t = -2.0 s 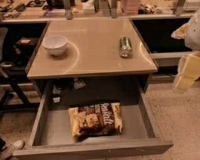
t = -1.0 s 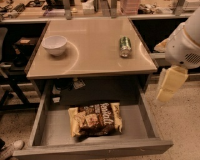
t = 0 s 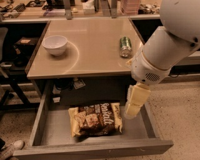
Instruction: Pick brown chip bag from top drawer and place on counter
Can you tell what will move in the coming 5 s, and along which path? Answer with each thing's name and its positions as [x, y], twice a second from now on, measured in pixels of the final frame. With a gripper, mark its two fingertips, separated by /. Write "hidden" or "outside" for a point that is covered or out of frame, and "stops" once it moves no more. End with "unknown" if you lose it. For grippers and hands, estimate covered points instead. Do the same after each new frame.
robot gripper: [129, 117]/[127, 63] [119, 124]/[118, 75] [104, 127]/[108, 85] [102, 131]/[107, 89] [99, 132]/[105, 93] [99, 133]/[105, 96] [100, 135]/[106, 101] [100, 136]/[106, 105] [100, 131]/[105, 108] [100, 129]/[104, 111] [99, 128]/[103, 112]

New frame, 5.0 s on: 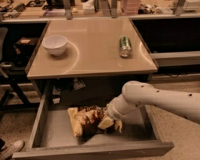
brown chip bag: [94, 120] [94, 113] [93, 104] [92, 100] [90, 99] [88, 98] [87, 88] [90, 74] [89, 64] [87, 55] [83, 49]
robot gripper: [99, 128]/[103, 112] [98, 118]/[102, 103] [98, 109]/[102, 95] [96, 107]/[101, 92] [94, 106]/[99, 91] [93, 105]/[97, 89] [92, 94]/[96, 79] [94, 80]/[97, 66] [93, 69]/[97, 56] [91, 61]/[94, 47] [87, 55]/[90, 42]

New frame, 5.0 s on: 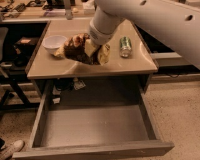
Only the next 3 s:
brown chip bag: [83, 49] [84, 47] [87, 44] [89, 44] [91, 44] [92, 44] [93, 45]
robot gripper: [87, 55]/[90, 42] [87, 52]/[90, 40] [90, 49]/[92, 38] [92, 49]/[94, 37] [93, 48]/[95, 37] [93, 49]/[96, 35] [92, 50]/[96, 34]

